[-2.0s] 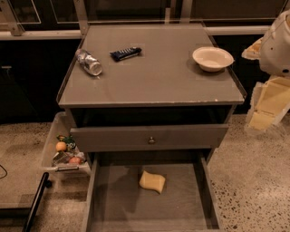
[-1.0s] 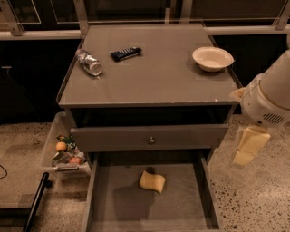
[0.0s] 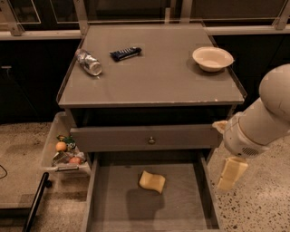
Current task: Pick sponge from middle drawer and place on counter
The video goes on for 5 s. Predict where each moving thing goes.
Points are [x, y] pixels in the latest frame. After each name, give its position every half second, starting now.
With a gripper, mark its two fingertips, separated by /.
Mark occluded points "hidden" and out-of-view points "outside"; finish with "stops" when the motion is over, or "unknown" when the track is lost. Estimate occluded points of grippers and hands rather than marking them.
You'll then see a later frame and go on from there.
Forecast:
robot gripper: [213, 125]/[222, 191] [197, 142]/[201, 201] [186, 155]/[188, 206] [185, 157]/[186, 206] [181, 160]/[180, 208] [176, 164]/[172, 209] [172, 166]/[165, 209] [168, 168]/[160, 208] [166, 169]/[157, 207] [163, 169]/[154, 206] [158, 174]/[151, 198]

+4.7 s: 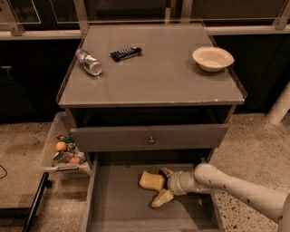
yellow sponge: [152, 182] [151, 183] [150, 184] [150, 184] [150, 184] [152, 181] [155, 175] [159, 167] [161, 161] [161, 153] [160, 140]
robot gripper: [162, 169]/[154, 205] [158, 175]/[151, 197] [156, 177]/[152, 193] [156, 177]/[152, 193] [156, 177]/[153, 192] [159, 173]/[156, 189] [162, 167]/[159, 183] [166, 158]/[164, 175] [167, 152]/[166, 170] [168, 143]/[167, 162] [167, 128]/[167, 150]

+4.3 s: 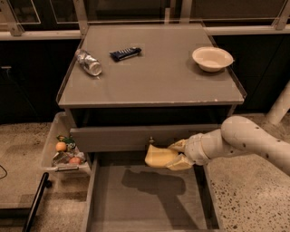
yellow sponge: [162, 157] [160, 144] [159, 132] [157, 114] [156, 102] [154, 96] [151, 84] [148, 73] [147, 70] [147, 69] [148, 68]
robot gripper: [168, 148]/[167, 166] [167, 133]/[167, 154] [166, 119]/[166, 142] [165, 99]/[166, 125] [163, 87]/[164, 113] [162, 82]/[162, 107] [159, 72]/[158, 95] [156, 62]/[154, 83] [155, 61]/[150, 79] stops

